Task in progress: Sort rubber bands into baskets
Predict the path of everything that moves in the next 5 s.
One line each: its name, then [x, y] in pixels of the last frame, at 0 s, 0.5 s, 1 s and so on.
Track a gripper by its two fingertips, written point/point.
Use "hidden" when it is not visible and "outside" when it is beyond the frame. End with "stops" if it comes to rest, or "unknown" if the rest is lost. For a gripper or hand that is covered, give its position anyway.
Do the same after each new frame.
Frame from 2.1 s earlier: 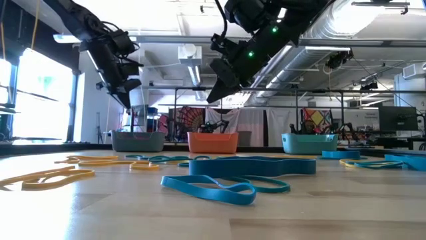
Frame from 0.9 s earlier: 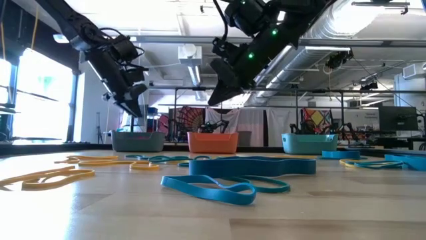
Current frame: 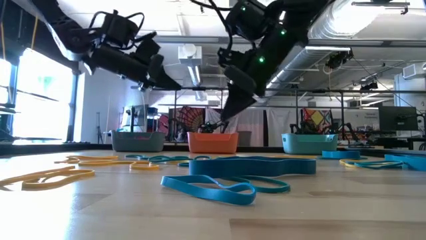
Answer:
yellow rubber band: [295, 157] [295, 157] [295, 157] [295, 157] [295, 157] [295, 157] [295, 157] [290, 156] [266, 150] [240, 140] [215, 127]
robot's left gripper: [182, 89]/[182, 89] [177, 89]/[177, 89] [168, 93]/[168, 93] [170, 84]/[170, 83] [170, 84]/[169, 84] [169, 88]/[169, 88] stops
robot's right gripper: [223, 120]/[225, 120] [261, 136]/[263, 135] [275, 141]/[276, 139] [317, 140]/[320, 137] [284, 144]/[285, 142] [285, 148]/[284, 147] [286, 157]/[285, 154] [286, 162]/[286, 161] [270, 151]/[270, 151] [225, 129]/[225, 129] [213, 110]/[213, 110]

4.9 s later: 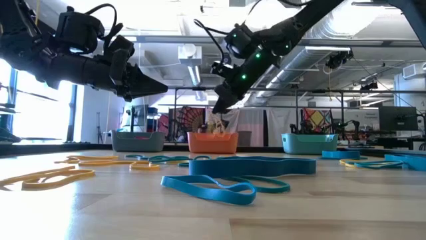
yellow rubber band: [217, 157] [217, 157] [217, 157] [217, 157] [217, 157] [217, 157] [217, 157] [217, 157] [220, 155] [220, 146] [219, 136]
robot's left gripper: [169, 90]/[169, 90] [169, 90]/[169, 90] [168, 93]/[168, 93] [165, 104]/[165, 104] [162, 111]/[162, 111] [160, 108]/[160, 108] [161, 108]/[161, 108] [160, 110]/[160, 110] [160, 110]/[160, 110] [161, 108]/[161, 108] [162, 105]/[162, 105]
robot's right gripper: [213, 113]/[213, 113] [214, 121]/[214, 121] [213, 137]/[213, 137] [216, 137]/[219, 135] [200, 128]/[200, 128] [211, 124]/[211, 124] [220, 140]/[224, 141] [212, 158]/[218, 158] [218, 157]/[218, 157] [217, 122]/[217, 122] [216, 117]/[216, 117]

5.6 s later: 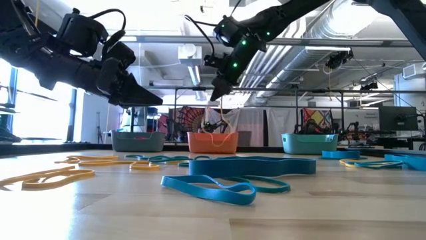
yellow rubber band: [217, 123] [215, 123] [213, 122] [212, 132] [212, 136] hidden hidden hidden hidden hidden hidden
robot's left gripper: [163, 104]/[163, 103] [163, 104]/[163, 103] [163, 104]/[163, 104] [163, 104]/[163, 104] [163, 104]/[163, 104] [163, 104]/[163, 104] [163, 103]/[163, 103] [151, 121]/[151, 121] [137, 131]/[137, 132] [105, 152]/[102, 152] [100, 150]/[99, 153]
robot's right gripper: [212, 100]/[212, 100] [215, 98]/[215, 98] [208, 96]/[208, 96] [209, 122]/[209, 122] [213, 129]/[215, 128] [211, 110]/[211, 110] [221, 93]/[221, 93] [236, 104]/[236, 104] [238, 108]/[238, 108] [243, 115]/[243, 115] [242, 114]/[242, 114]

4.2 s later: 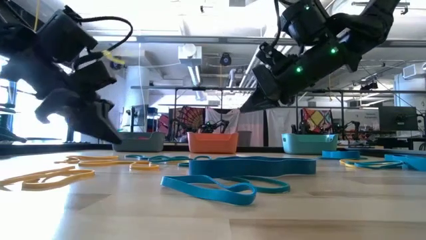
yellow rubber band: [87, 159] [87, 158] [87, 157] [87, 155] [96, 151] [145, 122] [179, 110] [198, 111] [210, 120] [212, 132] [212, 135]
robot's left gripper: [121, 142]/[120, 143] [102, 154]/[99, 155] [90, 154]/[88, 157] [83, 160]/[81, 162] [89, 154]/[89, 154] [157, 88]/[157, 88] [176, 75]/[176, 75] [194, 84]/[194, 84] [212, 102]/[212, 102] [213, 123]/[213, 123] [211, 128]/[212, 128]
robot's right gripper: [241, 111]/[241, 111] [242, 114]/[242, 114] [242, 113]/[242, 113] [242, 114]/[242, 114] [242, 114]/[242, 114] [234, 107]/[235, 108] [228, 99]/[232, 101] [232, 107]/[235, 108] [234, 110]/[237, 112] stops

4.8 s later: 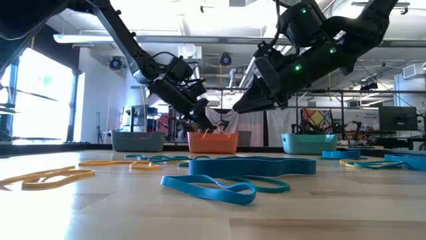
yellow rubber band: [120, 165] [120, 165] [120, 165] [120, 165] [120, 165] [120, 163] [120, 160] [130, 150] [157, 128] [179, 117] [192, 120]
robot's left gripper: [212, 128]/[212, 128] [211, 128]/[212, 128] [218, 106]/[218, 106] [185, 95]/[185, 95] [140, 121]/[135, 121] [130, 161]/[125, 161] [126, 167]/[124, 167] [139, 133]/[139, 133] [161, 100]/[161, 100] [187, 77]/[187, 77] [198, 93]/[198, 93]
robot's right gripper: [234, 110]/[237, 112] [234, 110]/[237, 113] [235, 112]/[239, 114] [236, 112]/[239, 114] [235, 111]/[238, 113] [233, 107]/[236, 109] [231, 105]/[235, 107] [229, 101]/[231, 104] stops

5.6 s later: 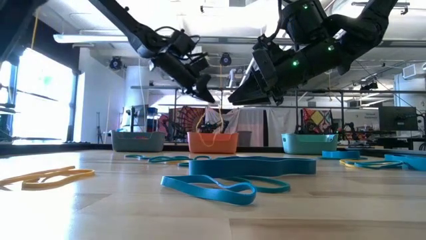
robot's left gripper: [213, 102]/[213, 102] [214, 102]/[214, 102] [213, 118]/[213, 118] [222, 112]/[224, 112] [214, 112]/[215, 112] [188, 105]/[187, 104] [140, 113]/[134, 111] [121, 114]/[114, 111] [125, 116]/[119, 114] [131, 117]/[125, 115] [131, 117]/[125, 116]
robot's right gripper: [229, 101]/[232, 103] [230, 102]/[233, 104] [230, 103]/[233, 105] [233, 108]/[236, 110] [233, 110]/[237, 112] [232, 105]/[234, 107] [233, 106]/[235, 109] [274, 146]/[279, 148] [321, 163]/[333, 164] [325, 141]/[336, 140] [352, 162]/[356, 159]

